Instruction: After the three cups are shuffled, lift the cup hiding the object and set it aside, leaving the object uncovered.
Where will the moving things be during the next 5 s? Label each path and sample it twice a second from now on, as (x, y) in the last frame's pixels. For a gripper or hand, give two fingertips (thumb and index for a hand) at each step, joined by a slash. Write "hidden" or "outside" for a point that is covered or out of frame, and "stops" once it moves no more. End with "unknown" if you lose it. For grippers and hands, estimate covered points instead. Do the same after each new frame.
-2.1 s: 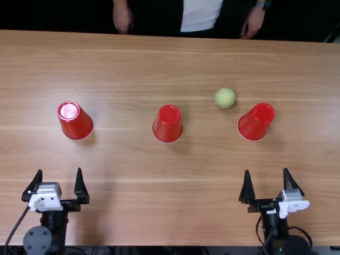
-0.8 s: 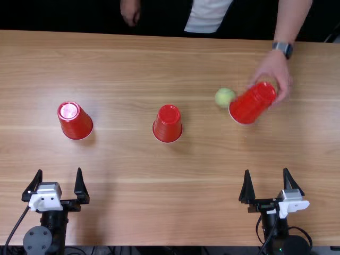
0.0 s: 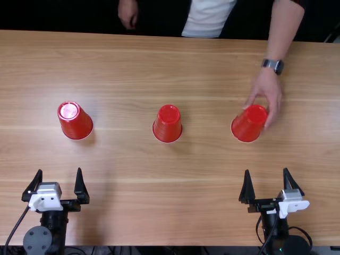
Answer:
red plastic cup: (75, 121) (75, 121) (74, 127) (100, 137) (154, 137) (161, 123) (161, 123) (175, 123) (206, 123) (236, 124) (242, 124)
red plastic cup: (167, 124) (167, 124) (164, 121) (140, 114) (93, 111) (80, 118) stops
red plastic cup: (249, 124) (249, 124) (249, 124) (249, 124) (249, 124) (249, 124) (249, 124) (233, 124) (200, 125) (167, 126) (161, 126)
hand on the left: (134, 25)/(130, 29) (129, 23)/(123, 27) (101, 62)/(95, 78) (103, 102)/(102, 126) (151, 104)/(160, 123) (161, 87)/(167, 105) (160, 75)/(158, 95) (175, 74)/(171, 93) (210, 83)/(209, 101) (244, 93)/(246, 108) (183, 53)/(181, 61)
hand on the right: (244, 108)/(266, 127) (240, 79)/(259, 93) (196, 83)/(205, 99) (140, 85)/(136, 103) (97, 75)/(84, 92) (112, 77)/(103, 94) (194, 75)/(200, 94) (224, 77)/(235, 97) (196, 83)/(200, 103) (168, 88)/(165, 109) (212, 57)/(209, 69)

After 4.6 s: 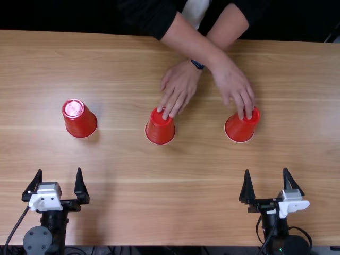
hand on the left: (251, 95)/(253, 109) (166, 43)/(162, 49) (119, 19)/(114, 21) (128, 29)/(124, 33) (134, 28)/(130, 33) (138, 29)/(134, 34) (140, 30)/(137, 35) stops
hand on the right: (162, 89)/(158, 110) (225, 49)/(222, 59) (251, 23)/(248, 26) (239, 22)/(236, 26) (247, 26)/(244, 30) (250, 27)/(247, 31) stops
robot's left gripper: (43, 169)/(80, 168) (43, 169)/(80, 168) (43, 169)/(80, 168) (46, 168)/(83, 169) (22, 149)/(67, 149) (13, 157)/(61, 156) (20, 155)/(65, 155) (24, 150)/(68, 149) (26, 149)/(69, 148) stops
robot's right gripper: (247, 170)/(284, 167) (247, 170)/(284, 167) (247, 170)/(284, 167) (251, 169)/(289, 167) (267, 160)/(311, 159) (271, 142)/(316, 141) (256, 146)/(296, 144) (246, 150)/(284, 146) (230, 145)/(267, 136) (189, 132)/(221, 117) (167, 130)/(197, 113)

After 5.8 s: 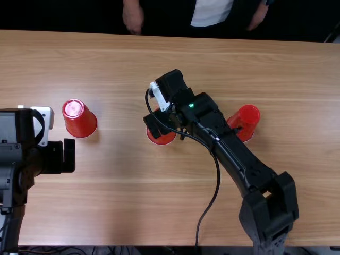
red plastic cup: (161, 126) (162, 126) (163, 127) (168, 124) (196, 140) (197, 151) (198, 154) (198, 157) stops
robot's left gripper: (27, 148)/(70, 147) (29, 147)/(71, 147) (30, 149)/(72, 149) (29, 149)/(71, 149) (29, 151)/(71, 150) (29, 152)/(71, 151) (29, 152)/(71, 151) (27, 153)/(70, 153) (24, 158)/(68, 157) (32, 175)/(75, 176) (40, 193)/(79, 193)
robot's right gripper: (148, 124)/(175, 108) (149, 128)/(173, 113) (153, 127)/(168, 118) (161, 121)/(178, 111) (192, 146)/(209, 138) (191, 153)/(209, 145) (188, 157)/(213, 146) (193, 149)/(222, 135) (237, 148)/(273, 141) (253, 168)/(291, 165) (250, 189)/(288, 186)

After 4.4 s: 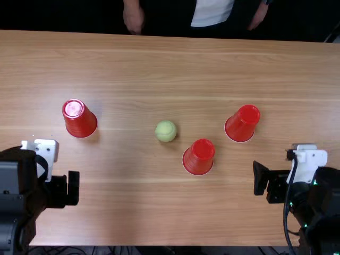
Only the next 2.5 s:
hand on the right: (252, 25)/(248, 30) (252, 25)/(248, 30) (255, 21)/(253, 26) stops
robot's left gripper: (31, 171)/(74, 172) (38, 189)/(78, 190) (42, 192)/(80, 191) (32, 172)/(72, 169) (39, 169)/(76, 166) (41, 170)/(77, 168)
robot's right gripper: (255, 161)/(293, 159) (251, 185)/(289, 182) (250, 194)/(287, 191) (257, 175)/(298, 172) (249, 170)/(287, 167) (249, 170)/(287, 167)

